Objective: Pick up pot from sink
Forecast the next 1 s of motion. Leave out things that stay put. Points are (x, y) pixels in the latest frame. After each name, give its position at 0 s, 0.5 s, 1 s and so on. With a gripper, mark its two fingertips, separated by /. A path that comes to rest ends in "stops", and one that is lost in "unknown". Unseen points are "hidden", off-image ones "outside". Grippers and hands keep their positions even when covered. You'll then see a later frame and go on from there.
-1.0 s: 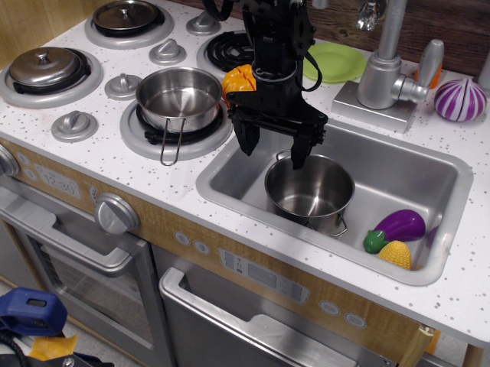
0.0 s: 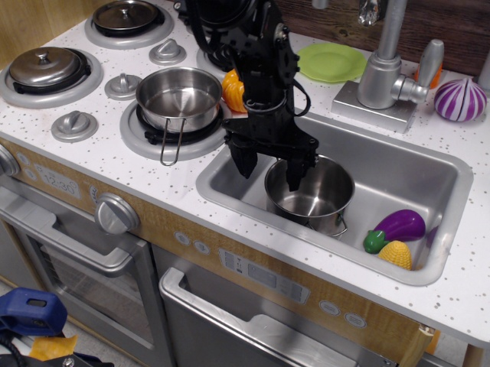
black robot gripper: (246, 177)/(293, 190) (241, 188)/(284, 198) (250, 199)/(268, 202)

